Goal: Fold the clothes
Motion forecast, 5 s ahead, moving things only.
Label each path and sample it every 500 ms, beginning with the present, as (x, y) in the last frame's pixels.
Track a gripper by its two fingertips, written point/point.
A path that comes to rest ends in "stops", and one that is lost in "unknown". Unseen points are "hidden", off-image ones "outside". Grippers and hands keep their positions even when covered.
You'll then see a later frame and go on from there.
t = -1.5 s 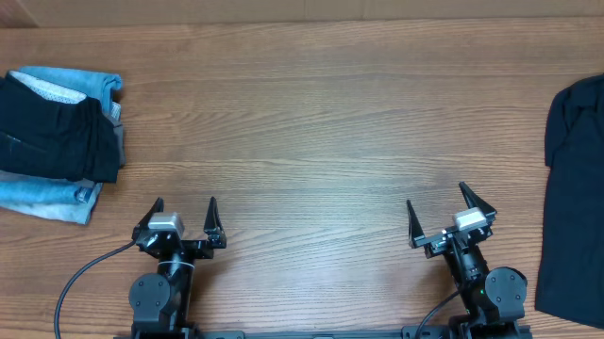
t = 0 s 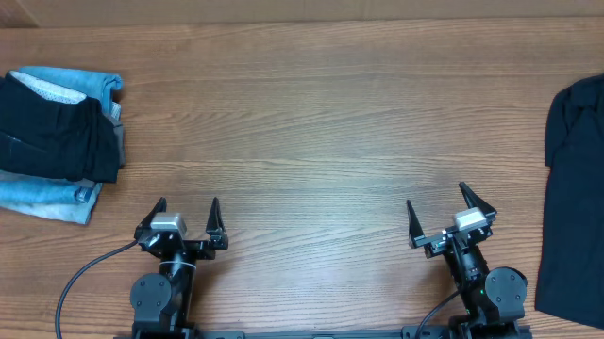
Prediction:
robot's right gripper: (411, 199)/(462, 184) (411, 199)/(462, 184) (411, 199)/(462, 184) (411, 199)/(462, 184) (411, 199)/(462, 184) (411, 199)/(462, 184) (411, 199)/(462, 184) (411, 198)/(459, 185) (546, 120)/outside outside (591, 85)/outside

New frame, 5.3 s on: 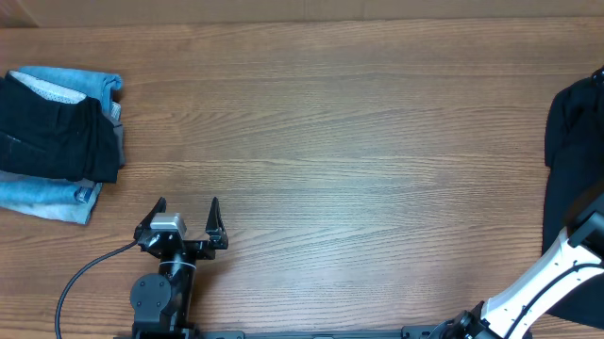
black T-shirt: (583, 202) (583, 202) (583, 202) (583, 200) (583, 192) (469, 148) (375, 121) (363, 121) stops
robot's right gripper: outside (568, 107)/(598, 128) (560, 94)/(598, 107) (555, 90)/(591, 102) (576, 104)/(576, 104) outside (270, 87)/(318, 69) (468, 84)/(518, 108) (457, 140)/(499, 166) (485, 129)/(520, 162) (442, 167)/(476, 195)

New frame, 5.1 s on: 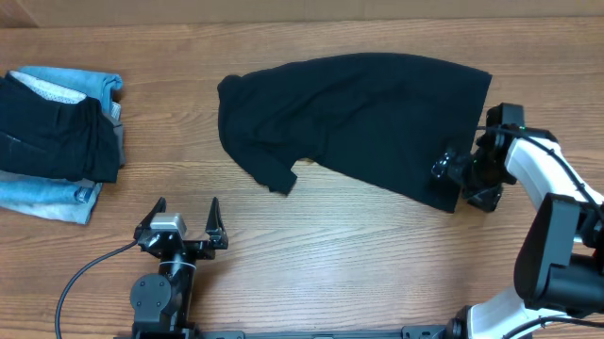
robot's left gripper: (164, 201)/(213, 199) (164, 201)/(213, 199) (164, 201)/(213, 199) (164, 201)/(213, 199) (168, 192)/(219, 197) (245, 159)/(266, 155) (248, 176)/(276, 162) (252, 171)/(265, 165) (233, 145)/(233, 145) (217, 156)/(219, 155) (222, 162)/(226, 161)
robot's right gripper: (436, 176)/(470, 203) (433, 181)/(462, 204) (447, 188)/(459, 200) (449, 193)/(449, 193) (448, 193)/(448, 193) (447, 191)/(448, 192) (447, 190)/(447, 190) (447, 188)/(448, 188) (455, 174)/(455, 174) (471, 179)/(471, 179) (480, 166)/(480, 166)

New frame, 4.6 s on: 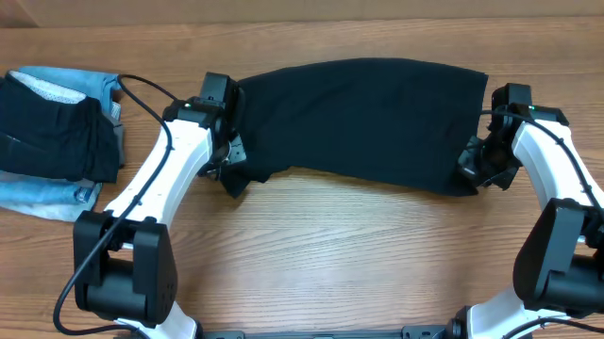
robot's left gripper: (218, 164)/(220, 163) (222, 167)/(226, 165) (226, 144)/(230, 142) (211, 178)/(242, 171) (228, 195)/(252, 189) (226, 182)/(249, 182) (224, 184)/(248, 182) (254, 175)/(254, 175) (263, 164)/(263, 164) (264, 161)/(265, 161) (257, 129)/(257, 129)
robot's right gripper: (474, 178)/(474, 178) (480, 166)/(480, 166) (477, 160)/(477, 161) (459, 151)/(492, 171) (459, 152)/(492, 172) (459, 153)/(492, 173) (459, 153)/(492, 173) (462, 147)/(496, 167) (468, 151)/(507, 176) (462, 167)/(482, 178) (478, 142)/(478, 142)

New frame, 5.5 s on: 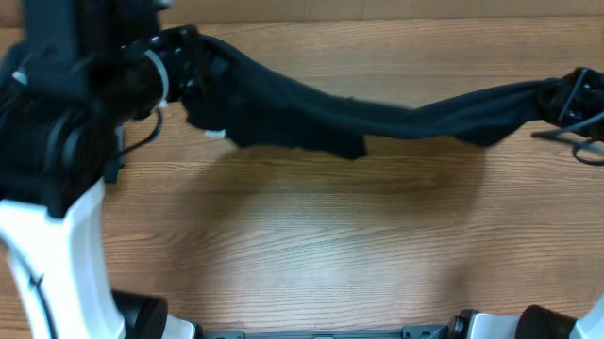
black T-shirt: (344, 109) (321, 195) (329, 195) (323, 181) (332, 129) (332, 117) (332, 104) (336, 105) (347, 124) (357, 143) (357, 143)
robot's left gripper: (205, 51)/(205, 51) (96, 127)/(96, 127) (124, 106)/(124, 106) (129, 119)/(129, 119) outside (162, 3)/(162, 3) (209, 104)/(209, 104) (210, 175)/(210, 175) (227, 235)/(228, 235) (218, 244)/(244, 242) (250, 63)/(270, 63)
robot's right gripper: (544, 92)/(544, 92) (586, 136)/(586, 136) (588, 135)/(588, 135) (591, 149)/(591, 149) outside outside (469, 133)/(469, 133) (467, 185)/(467, 185) (483, 218)/(483, 218) (480, 197)/(522, 224) (471, 134)/(472, 135)

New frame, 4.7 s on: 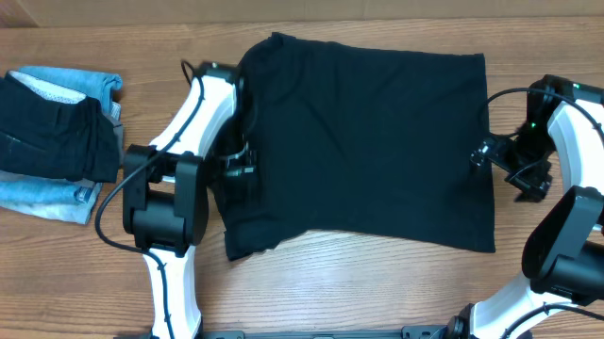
black T-shirt: (357, 143) (357, 143) (356, 144) (355, 146) (354, 147) (352, 148) (351, 152) stops
robot's left gripper: (224, 207)/(250, 204) (249, 25)/(276, 26) (261, 74)/(264, 74) (260, 37)/(266, 38) (264, 55)/(281, 59) (258, 44)/(265, 46) (262, 67)/(266, 68) (256, 48)/(273, 50) (244, 66)/(260, 67) (255, 68)/(258, 69) (225, 22)/(250, 24)
robot's right gripper: (477, 175)/(519, 202) (446, 114)/(446, 115) (443, 118)/(443, 118) (442, 120)/(444, 121) (442, 124)/(444, 124) (441, 126)/(441, 126) (435, 138)/(436, 138) stops

